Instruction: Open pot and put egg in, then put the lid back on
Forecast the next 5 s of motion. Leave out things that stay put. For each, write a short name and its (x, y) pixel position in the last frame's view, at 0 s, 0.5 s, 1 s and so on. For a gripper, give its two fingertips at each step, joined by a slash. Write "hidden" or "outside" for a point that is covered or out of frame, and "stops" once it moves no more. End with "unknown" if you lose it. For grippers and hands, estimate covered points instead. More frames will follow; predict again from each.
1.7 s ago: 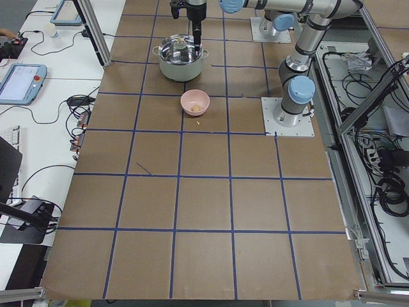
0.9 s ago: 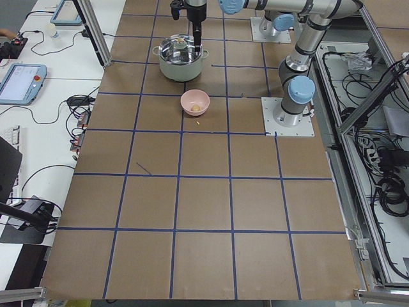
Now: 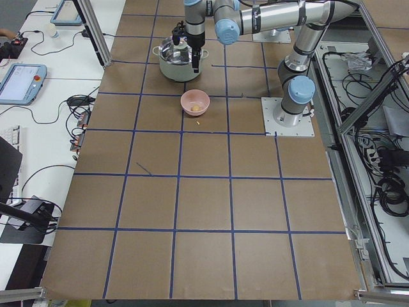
robot's left gripper: (197, 77)/(198, 65) (198, 90)/(199, 78) (195, 97)/(199, 85) (190, 102)/(196, 91) (189, 106)/(198, 95) (191, 108)/(201, 99) (190, 108)/(201, 100) stops

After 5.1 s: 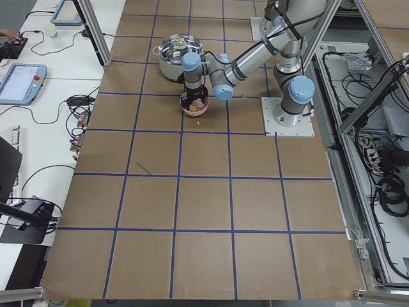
brown egg: (193, 109) (195, 108) (197, 107) (196, 107) (196, 107) (195, 99) (193, 88) (191, 71) (194, 59) (195, 54) (195, 53)
robot's left gripper: (189, 110)/(202, 103) (190, 111)/(203, 104) (192, 111)/(201, 106) (193, 110)/(200, 106) (192, 109)/(199, 105) (191, 103)/(198, 99) (189, 94)/(195, 89) (187, 76)/(192, 70) (190, 63)/(194, 57) (190, 59)/(193, 53) (190, 58)/(192, 52)

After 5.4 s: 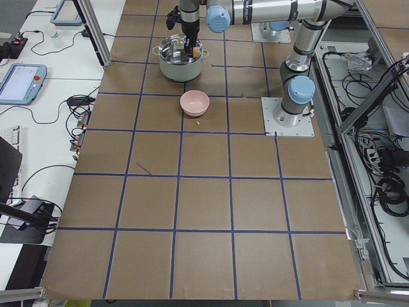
brown egg: (196, 52) (196, 52) (196, 52) (196, 52) (196, 52) (196, 52) (196, 52) (196, 52) (195, 52) (190, 51) (186, 50)
robot's right gripper: outside outside outside (185, 12)/(187, 3) (178, 30)/(181, 22) (175, 43)/(178, 34) (177, 47)/(180, 39) (178, 47)/(180, 42) (179, 39)/(180, 34) (179, 13)/(181, 9) outside

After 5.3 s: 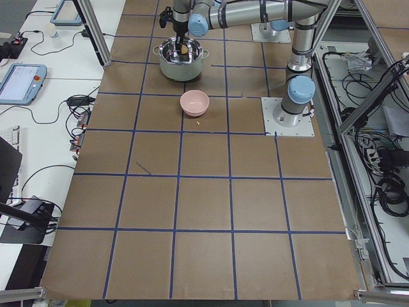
brown egg: (183, 49) (178, 54) (179, 57) (180, 59) hidden hidden hidden hidden hidden hidden hidden
robot's left gripper: (180, 55)/(181, 49) (174, 59)/(176, 53) (174, 63)/(176, 58) (176, 64)/(177, 59) (174, 62)/(177, 54) (172, 59)/(174, 48) (184, 56)/(184, 42) (193, 52)/(192, 38) stops
robot's right gripper: outside outside outside outside outside outside outside outside (188, 6)/(189, 2) (181, 30)/(183, 26) (178, 44)/(179, 39)

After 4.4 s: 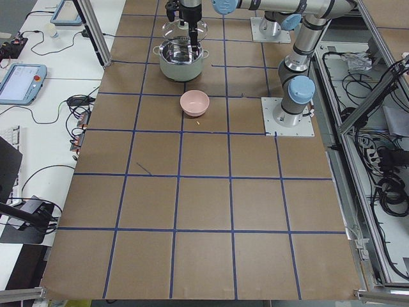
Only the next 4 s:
glass pot lid: (185, 30) (183, 37) (182, 43) (180, 49) stops
robot's right gripper: (182, 27)/(183, 23) (178, 43)/(179, 38) (178, 45)/(179, 41) (177, 45)/(178, 40) (174, 45)/(176, 39) (172, 38)/(174, 32) (170, 8)/(173, 2) outside outside

